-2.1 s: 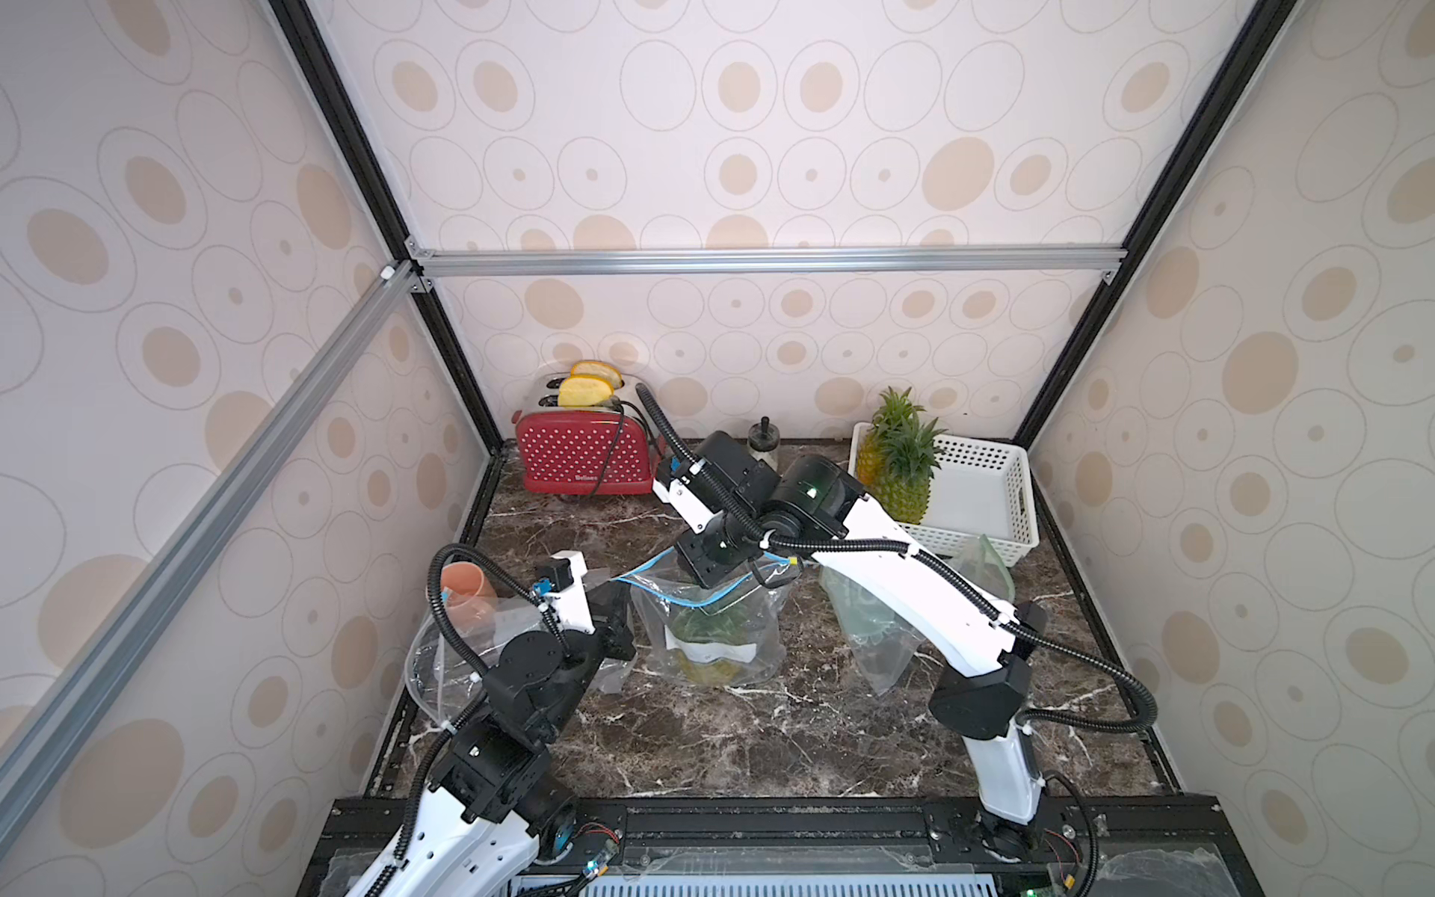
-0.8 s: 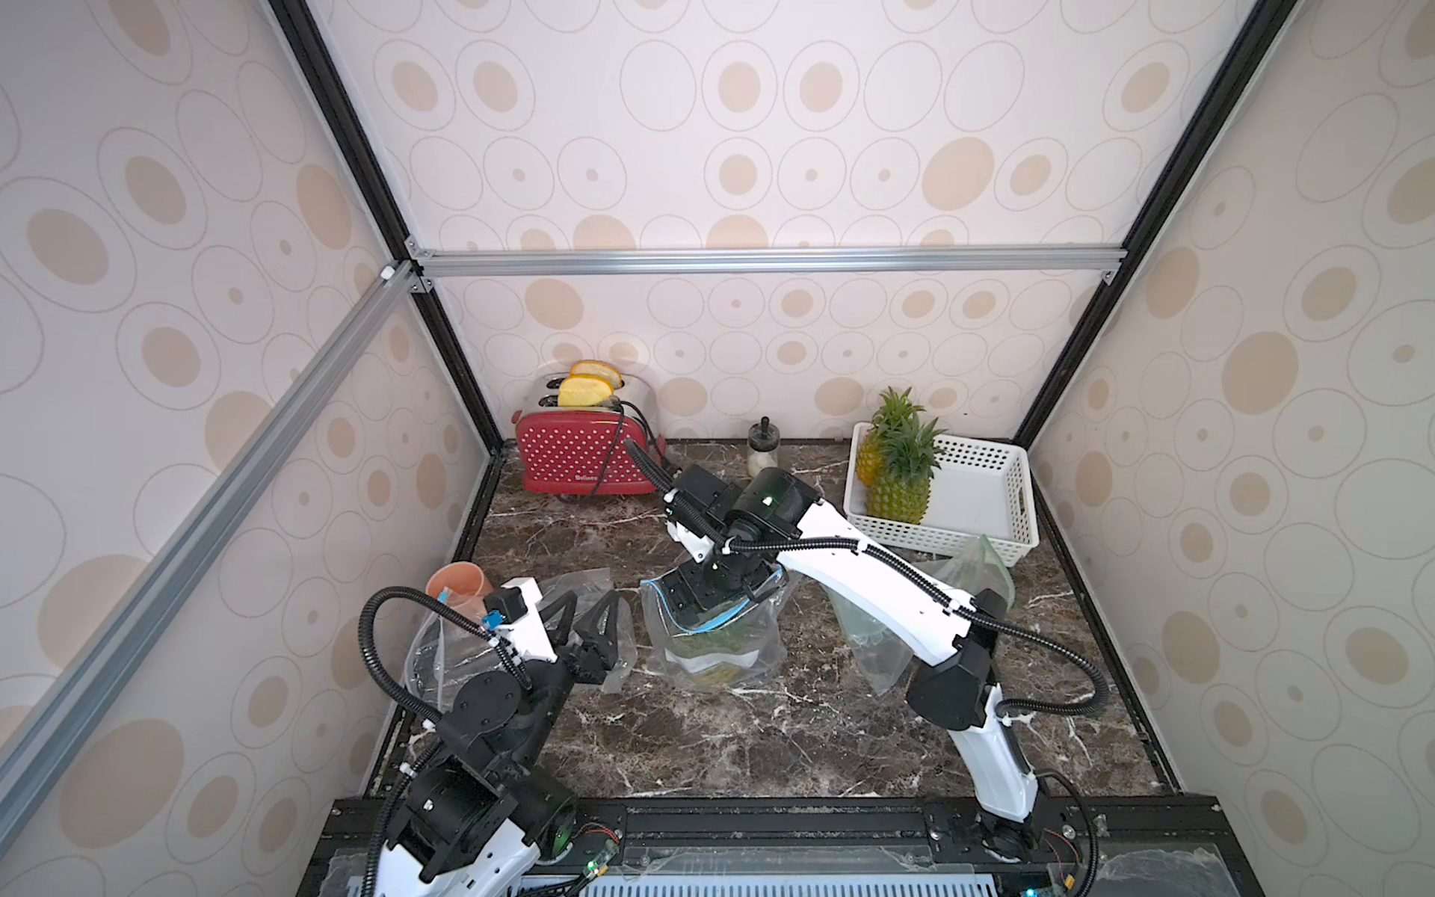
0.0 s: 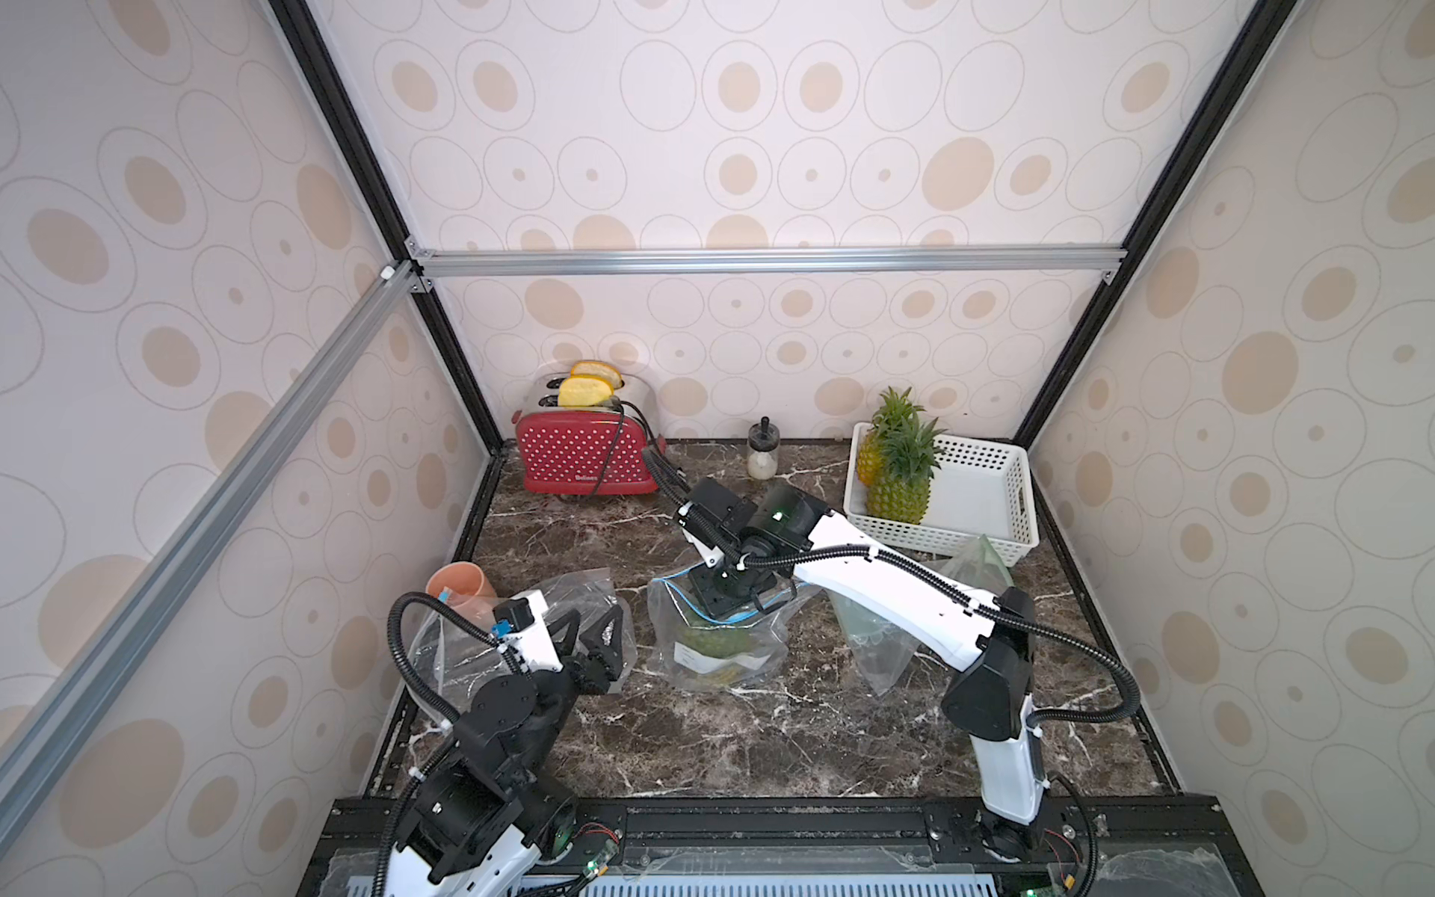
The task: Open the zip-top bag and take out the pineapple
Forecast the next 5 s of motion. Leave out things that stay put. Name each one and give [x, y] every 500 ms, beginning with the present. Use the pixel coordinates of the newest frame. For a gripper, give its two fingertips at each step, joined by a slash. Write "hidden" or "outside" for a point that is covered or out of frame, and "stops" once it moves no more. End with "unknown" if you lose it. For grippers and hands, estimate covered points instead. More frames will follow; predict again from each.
pineapple: [715, 628] [751, 610] [761, 605] [762, 601] [762, 599] [758, 570] [765, 540] [786, 519] [824, 510] stops
clear bag with blue zipper: [717, 626] [752, 613] [761, 611] [764, 608] [763, 608] [758, 586] [762, 582] [768, 584] [788, 581] [808, 569] [809, 558]
greenish plastic bag: [908, 610] [908, 610] [908, 610] [908, 610] [908, 610] [908, 610] [908, 610] [910, 610] [925, 606] [939, 601] [939, 601]
robot's left gripper: [580, 612]/[619, 609] [647, 625]/[668, 605] [684, 616]/[684, 615] [704, 615]/[705, 614] [710, 627]/[711, 626] [717, 629]/[717, 628] [719, 625]/[720, 624] [714, 625]/[715, 624] [671, 624]/[672, 623] [663, 578]/[664, 578] [736, 602]/[736, 601]
robot's right gripper: [712, 602]/[719, 599] [749, 556]/[757, 551] [749, 584]/[757, 578] [751, 579]/[759, 574] [751, 577]/[758, 572] [753, 552]/[761, 546] [769, 515]/[777, 509] [807, 503]/[816, 496] [857, 491]/[866, 483] [858, 501]/[868, 493] [842, 492]/[852, 486]

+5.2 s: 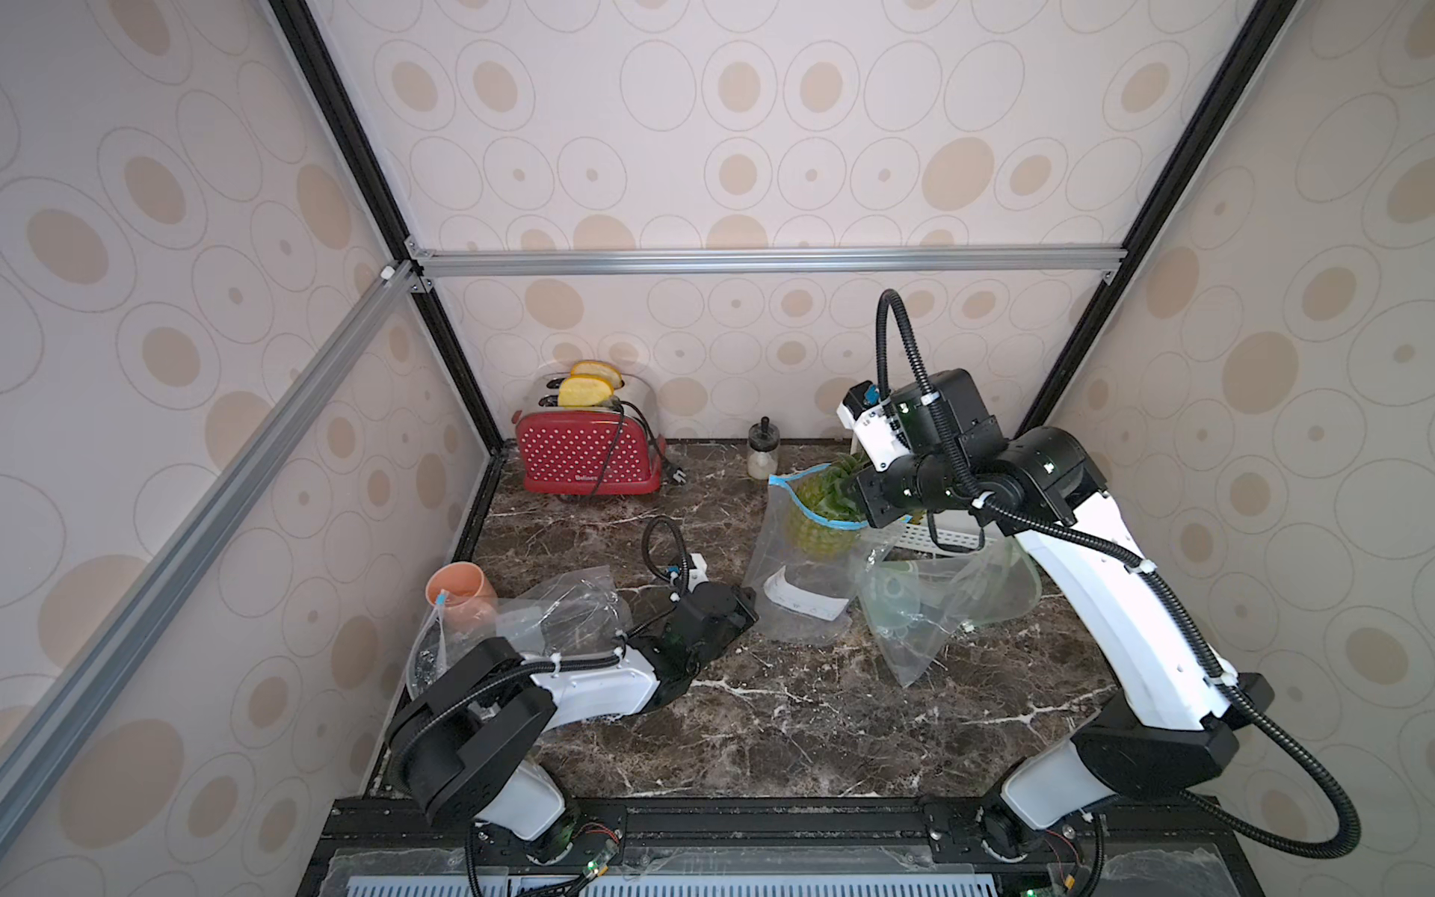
pineapple: [832, 507] [844, 509] [836, 507] [839, 490] [849, 487] [847, 496] [844, 476] [850, 492] [852, 481] stops
clear bag with blue zipper: [809, 554] [815, 556] [816, 560] [816, 562] [818, 561] [809, 564] [793, 527] [805, 536] [809, 524] [804, 514] [785, 508]
robot's left gripper: [753, 594]/[754, 593] [796, 553]/[796, 552] [788, 600]/[789, 599] [785, 606]/[786, 605] [784, 600]/[785, 599] [748, 592]/[748, 591] [701, 583]/[702, 582] [680, 584]/[713, 566] [749, 604]/[810, 615] [789, 578]/[841, 606] [801, 566]/[802, 567]
robot's right gripper: [848, 487]/[858, 481] [853, 488]/[863, 484] [844, 488]/[853, 483] [848, 475]/[858, 471] [873, 456]/[883, 451] [875, 461]/[884, 456] [882, 446]/[891, 441] [876, 470]/[886, 467] [883, 464]/[894, 462] [873, 455]/[884, 454] [873, 452]/[883, 450]

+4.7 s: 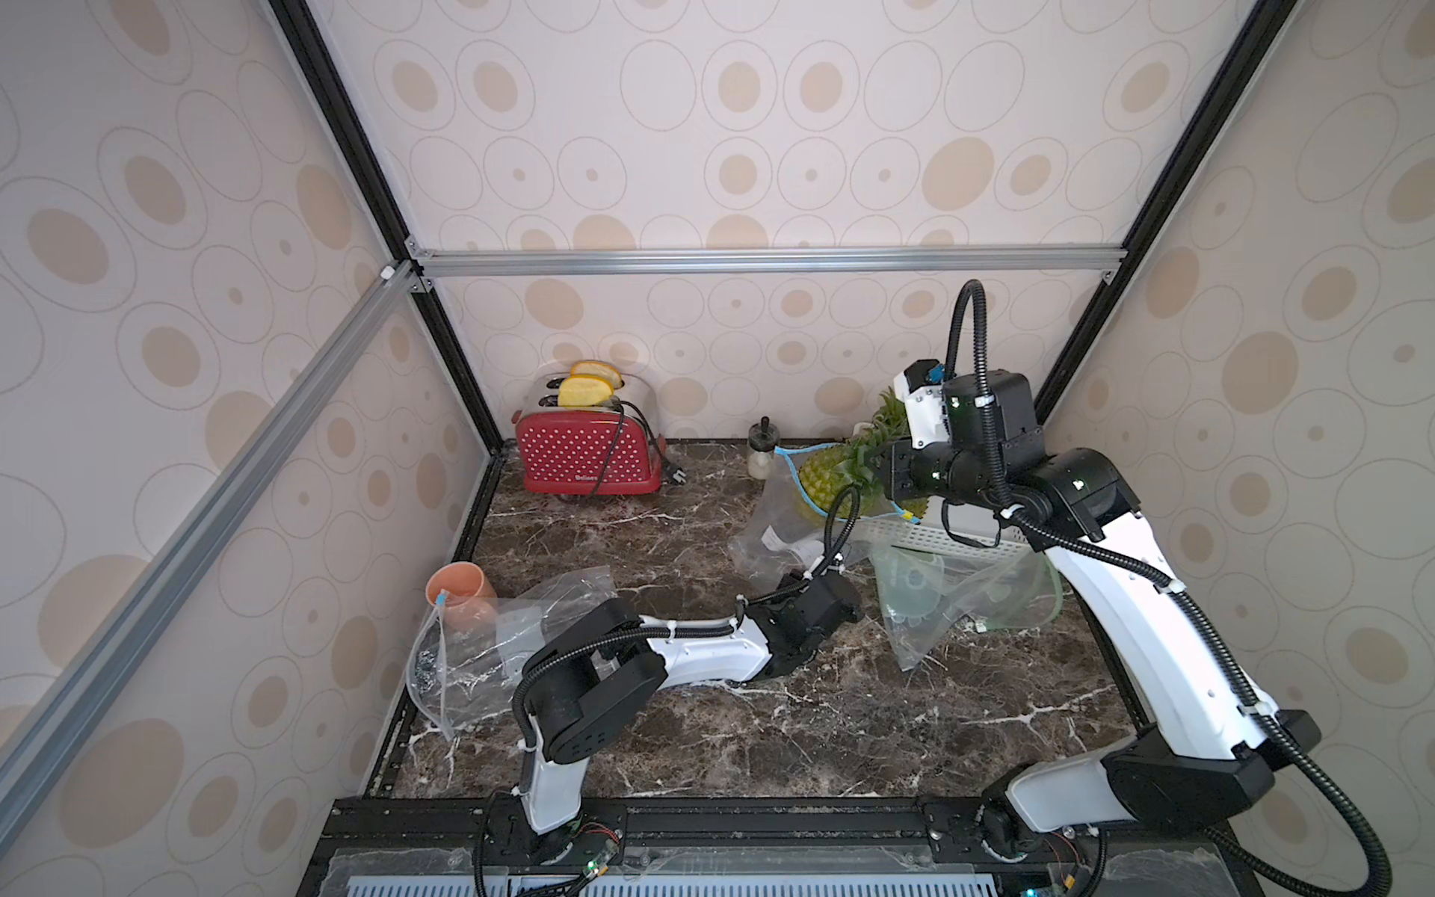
pineapple: [848, 473] [854, 477] [861, 481] [875, 485] [896, 491] [916, 496] [939, 495] [965, 491] [991, 487] stops
clear bag with blue zipper: [800, 514] [774, 504] [748, 495] [742, 500] [748, 514] [755, 528] [760, 543] [763, 559] [767, 574] stops
robot's left gripper: [803, 572]/[826, 584] [786, 566]/[787, 566] [732, 549]/[733, 549] [701, 535]/[703, 535] [690, 521]/[691, 521] [660, 512]/[661, 511] [657, 535]/[687, 532] [664, 537]/[696, 535] [665, 537]/[700, 533] stops
robot's right gripper: [871, 456]/[881, 455] [882, 442]/[893, 441] [900, 452]/[910, 450] [895, 473]/[906, 470] [886, 495]/[895, 492] [926, 496]/[938, 492] [956, 463]/[969, 459] [983, 472]/[995, 470] [989, 464]/[1000, 464] [998, 466]/[1007, 470] [996, 467]/[1026, 479]

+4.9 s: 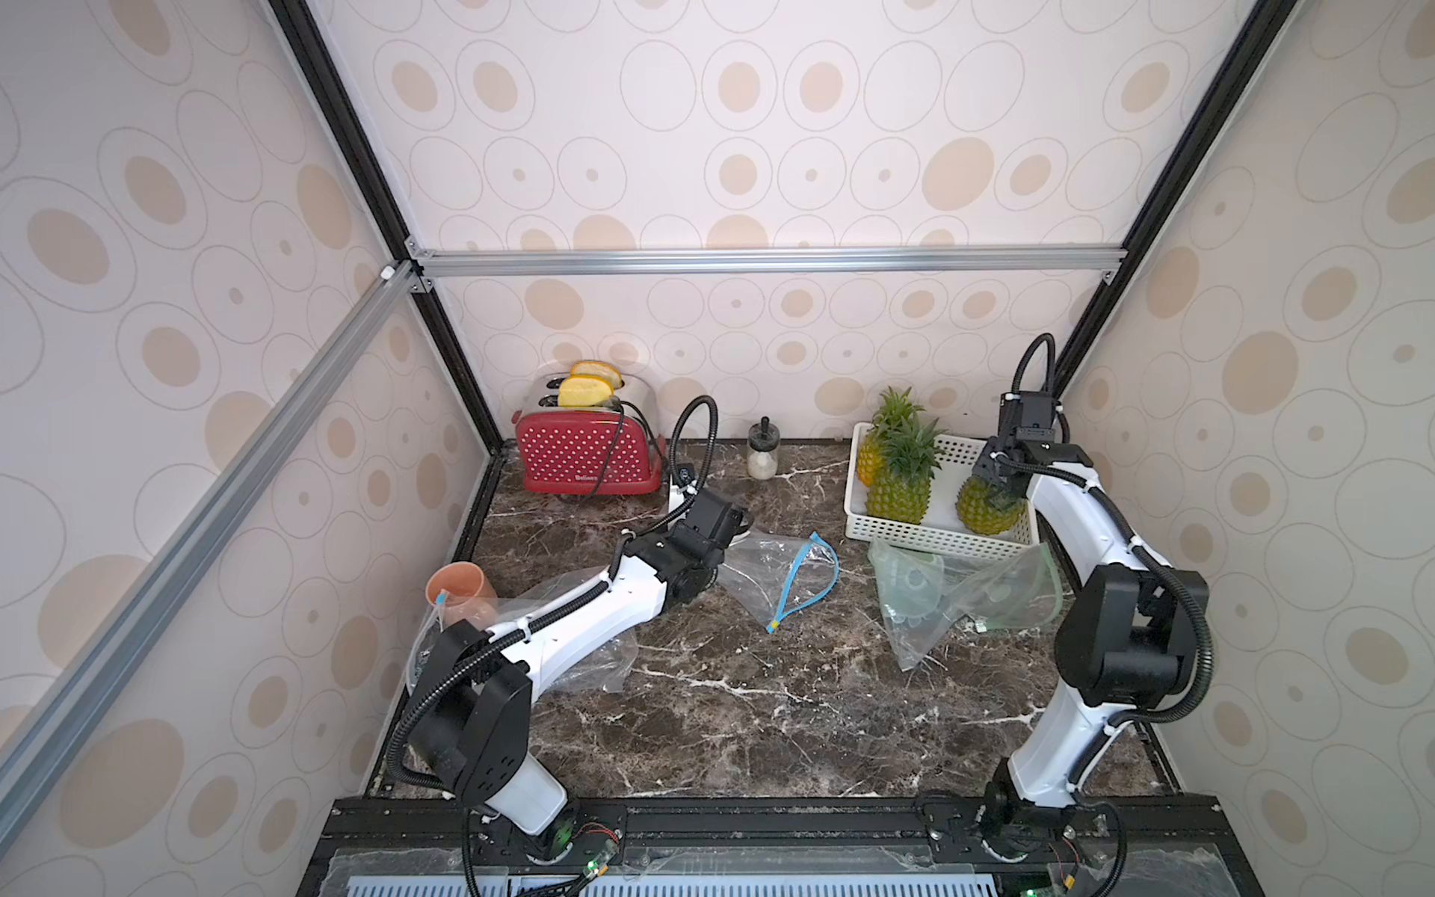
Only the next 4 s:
clear bag with blue zipper: [765, 572] [762, 572] [751, 563] [745, 559] stops
clear plastic bag: [518, 639] [518, 639] [520, 639] [523, 642] [525, 644] [524, 651] [522, 659] [519, 679] [516, 700]
robot's left gripper: [665, 528]/[704, 524] [654, 511]/[713, 510] [622, 491]/[683, 490] [592, 511]/[646, 516] [533, 525]/[588, 518] [551, 528]/[606, 524] [538, 523]/[597, 518] [529, 583]/[584, 577] [523, 568]/[579, 559]
robot's right gripper: [997, 465]/[1021, 475] [996, 465]/[1056, 486] [989, 470]/[1056, 483] [958, 553]/[1022, 554] [947, 571]/[1004, 570] stops

